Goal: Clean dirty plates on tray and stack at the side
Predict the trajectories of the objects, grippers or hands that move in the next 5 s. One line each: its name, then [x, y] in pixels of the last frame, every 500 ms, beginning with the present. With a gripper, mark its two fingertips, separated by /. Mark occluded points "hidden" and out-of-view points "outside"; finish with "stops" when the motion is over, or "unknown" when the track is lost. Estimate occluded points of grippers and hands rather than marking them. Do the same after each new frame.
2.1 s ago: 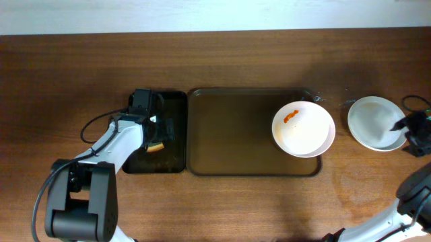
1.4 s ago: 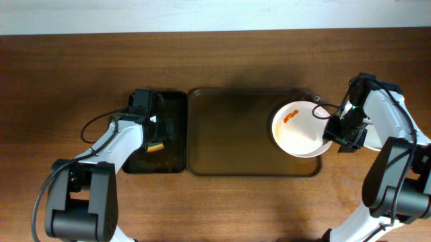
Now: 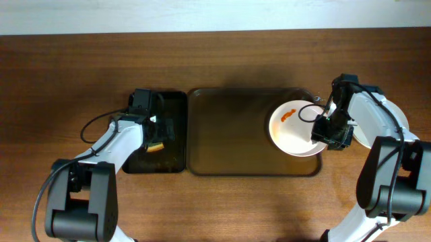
pinkish white plate: [299, 128] [284, 125] [283, 125] [275, 128] [271, 130] [271, 130] [271, 131] [268, 131] [266, 131] stops
green and yellow sponge: [155, 136] [155, 136] [155, 136] [155, 136] [155, 137] [157, 137] [158, 135] [158, 134] [159, 133] [154, 124] [170, 109]
robot's left gripper: [138, 137]/[168, 133] [138, 137]/[168, 133] [138, 137]/[168, 133] [138, 137]/[168, 133] [139, 135]/[168, 131] [156, 142]/[161, 141] [155, 125]/[159, 124] [149, 127]/[171, 125] [150, 127]/[170, 125] [157, 120]/[157, 120] [146, 102]/[146, 102]
robot's right gripper: [314, 143]/[327, 148] [295, 143]/[307, 145] [297, 140]/[307, 145] [300, 142]/[300, 142] [290, 125]/[313, 128] [282, 124]/[311, 129] [282, 128]/[311, 132] [289, 135]/[303, 137] [296, 137]/[296, 137] [292, 135]/[293, 135] [292, 135]/[292, 135]

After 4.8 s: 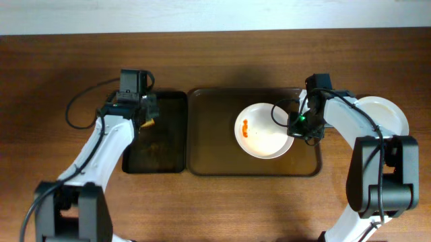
green and yellow sponge: [146, 112] [206, 104] [246, 118] [261, 129] [259, 130] [257, 129] [245, 112] [256, 116] [250, 128] [225, 118] [171, 127]
robot's left gripper: [142, 104]/[142, 104] [194, 86]/[194, 86] [271, 119]/[271, 119] [269, 123]/[272, 124] [271, 136]/[271, 136] [257, 128]/[257, 128] [244, 114]/[244, 114] [250, 108]/[250, 108] [248, 127]/[248, 127] [219, 97]/[219, 97] [153, 131]/[155, 131]
robot's right gripper: [292, 135]/[292, 135] [292, 135]/[292, 135] [291, 136]/[291, 136] [291, 136]/[291, 136] [291, 136]/[291, 136] [290, 136]/[291, 136] [290, 136]/[291, 136] [289, 136]/[289, 136] [289, 136]/[289, 136] [282, 137]/[296, 140] [280, 123]/[290, 124]

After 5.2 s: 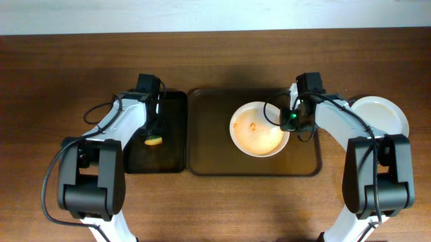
pinkish white plate: [259, 129] [265, 116] [264, 109] [264, 118] [242, 137] [236, 138] [235, 137] stops
green and yellow sponge: [153, 130] [152, 131] [152, 131] [152, 131] [153, 131] [161, 118] [185, 114] [221, 126] [231, 130] [229, 131] [228, 137]
robot's left gripper: [150, 132]/[158, 131] [139, 132]/[169, 130] [139, 132]/[169, 130] [141, 132]/[169, 130] [149, 133]/[169, 131] [155, 123]/[155, 123] [228, 119]/[228, 119] [223, 125]/[251, 131] [216, 119]/[240, 125] [211, 122]/[236, 132] [212, 132]/[233, 141]
robot's right gripper: [285, 125]/[286, 125] [299, 115]/[299, 115] [277, 99]/[277, 99] [289, 115]/[289, 115] [271, 132]/[271, 132] [265, 128]/[279, 129] [260, 129]/[285, 130] stops

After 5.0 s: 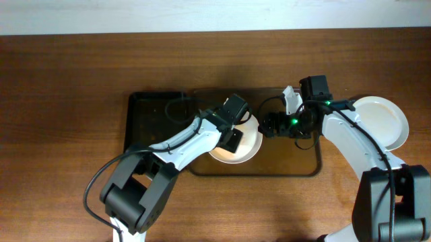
pinkish white plate: [233, 136] [233, 136] [232, 135] [232, 135] [241, 118] [246, 97] [285, 94] [378, 107] [379, 123] stops
green and yellow sponge: [228, 137] [224, 131] [203, 105] [155, 123] [155, 130] stops
robot's left gripper: [212, 132]/[233, 141] [214, 128]/[233, 135] [206, 104]/[206, 104] [152, 125]/[152, 125] [153, 131]/[155, 130] [149, 129]/[163, 126] [141, 130]/[171, 124] stops
robot's right gripper: [260, 129]/[285, 131] [260, 133]/[285, 135] [250, 134]/[273, 135] [255, 135]/[271, 138] [284, 116]/[284, 116] [257, 98]/[257, 98] [280, 95]/[280, 95] [417, 131]/[417, 131] [335, 100]/[356, 116] [293, 100]/[317, 110] [285, 84]/[315, 84]

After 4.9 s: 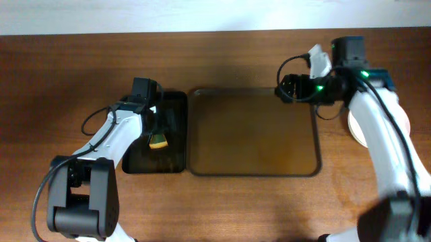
robot's left gripper: [141, 130]/[171, 124] [141, 131]/[170, 125] [141, 131]/[170, 125] [141, 131]/[170, 125] [141, 131]/[170, 125] [122, 105]/[156, 97] [87, 142]/[125, 142] [112, 157]/[144, 151] stops
robot's right gripper: [277, 90]/[305, 93] [391, 178]/outside [326, 139]/[367, 138] [302, 152]/[339, 147] stops

